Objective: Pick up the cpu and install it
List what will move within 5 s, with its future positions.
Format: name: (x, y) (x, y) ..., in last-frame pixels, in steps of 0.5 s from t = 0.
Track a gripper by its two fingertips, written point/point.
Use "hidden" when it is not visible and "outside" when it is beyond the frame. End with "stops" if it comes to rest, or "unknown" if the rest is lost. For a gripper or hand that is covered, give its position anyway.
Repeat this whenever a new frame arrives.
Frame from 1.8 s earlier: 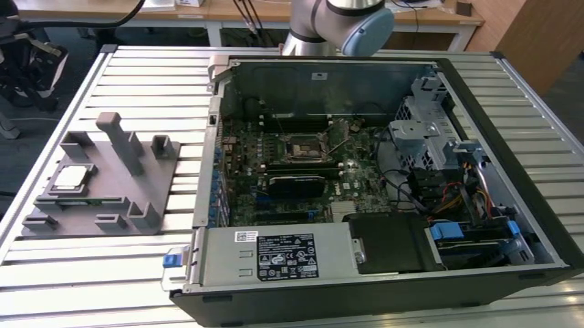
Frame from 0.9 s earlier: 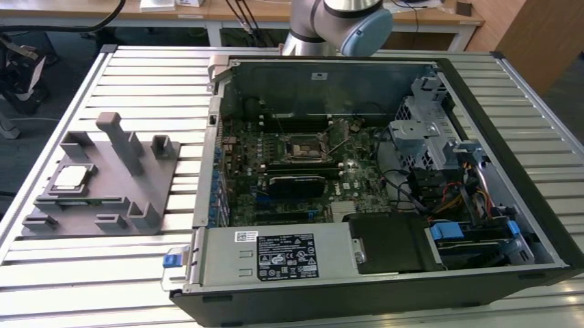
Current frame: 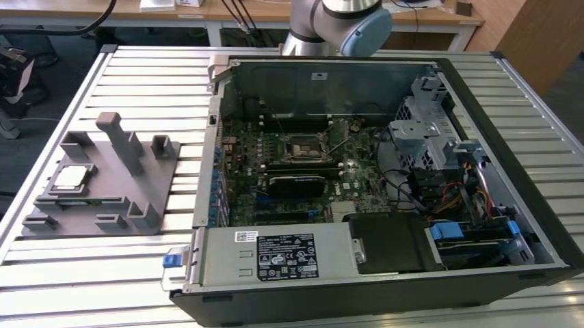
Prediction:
gripper: (30, 124)/(30, 124) (26, 124)/(26, 124) (23, 125)/(23, 125) (21, 126)/(20, 126) (21, 127)/(20, 127) (22, 128)/(22, 128) (25, 132)/(24, 132) (26, 134)/(26, 134) (29, 137)/(24, 137) (38, 139)/(19, 138) (47, 142)/(14, 141)

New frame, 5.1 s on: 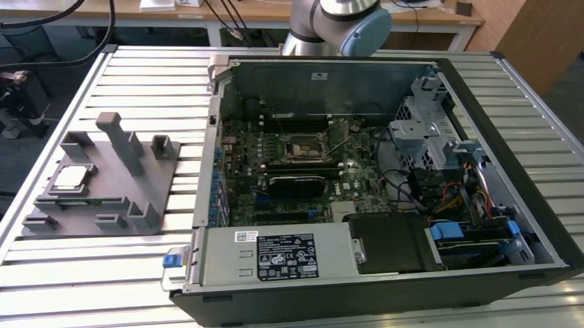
gripper: (48, 142)/(14, 141) (53, 146)/(16, 145) (55, 148)/(17, 147) (56, 149)/(19, 148) (57, 150)/(20, 149) (57, 151)/(21, 151) (59, 152)/(22, 152) (61, 155)/(25, 154) (63, 157)/(27, 157) stops

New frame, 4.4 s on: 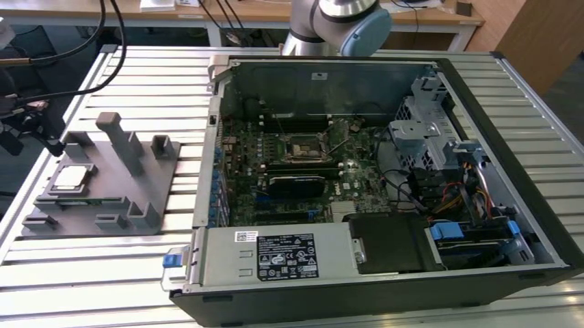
gripper: (65, 159)/(29, 159) (65, 160)/(30, 160) (67, 161)/(32, 161) (70, 163)/(35, 163) (72, 165)/(37, 165) (74, 168)/(40, 168) (76, 170)/(42, 170) (77, 171)/(43, 171) (78, 173)/(45, 173) (81, 175)/(46, 175) (86, 176)/(46, 176)

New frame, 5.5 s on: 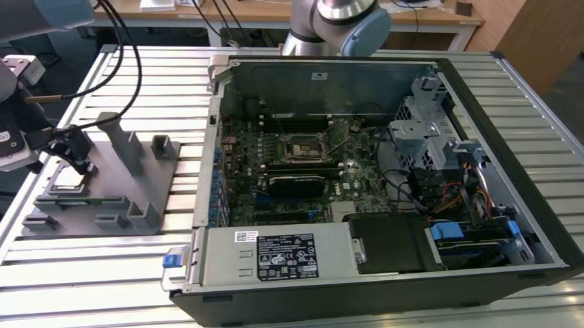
gripper: (88, 177)/(48, 177) (88, 178)/(49, 178) (89, 180)/(51, 180) (91, 182)/(53, 182) (91, 183)/(54, 183) (90, 185)/(58, 184) stops

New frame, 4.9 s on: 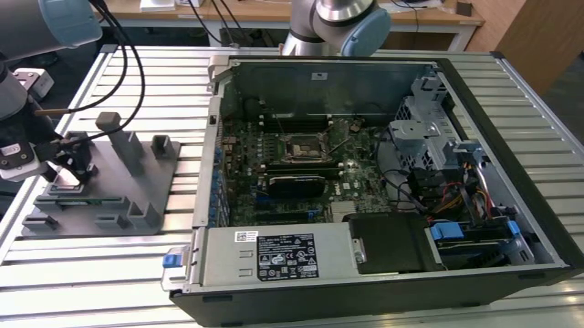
silver square CPU: (71, 177) (71, 177) (71, 176) (69, 175) (68, 174) (67, 172) (66, 171) (64, 170) (63, 169) (62, 167) (60, 165)
gripper: (88, 185)/(62, 185) (89, 185)/(60, 184) (89, 185)/(60, 185) (87, 185)/(63, 185) (86, 184)/(61, 183) (84, 182)/(60, 181) (83, 180)/(58, 180) (83, 180)/(58, 180) (82, 180)/(58, 179) (80, 177)/(55, 177) (78, 174)/(52, 174)

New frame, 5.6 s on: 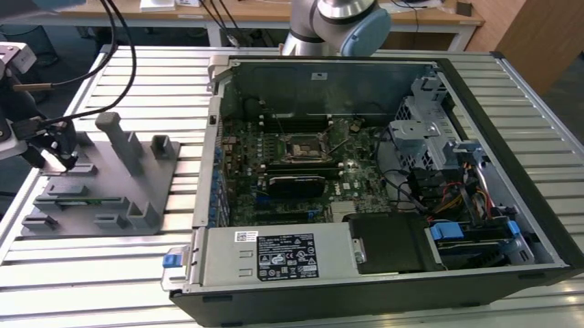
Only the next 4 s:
silver square CPU: (57, 162) (55, 160) (52, 158) (50, 157) (48, 155) (47, 154) (45, 152) (43, 150) (41, 149)
gripper: (75, 172)/(50, 171) (74, 170)/(48, 169) (72, 168)/(46, 168) (71, 166)/(44, 166) (69, 164)/(43, 164) (68, 163)/(41, 163) (67, 161)/(40, 161) stops

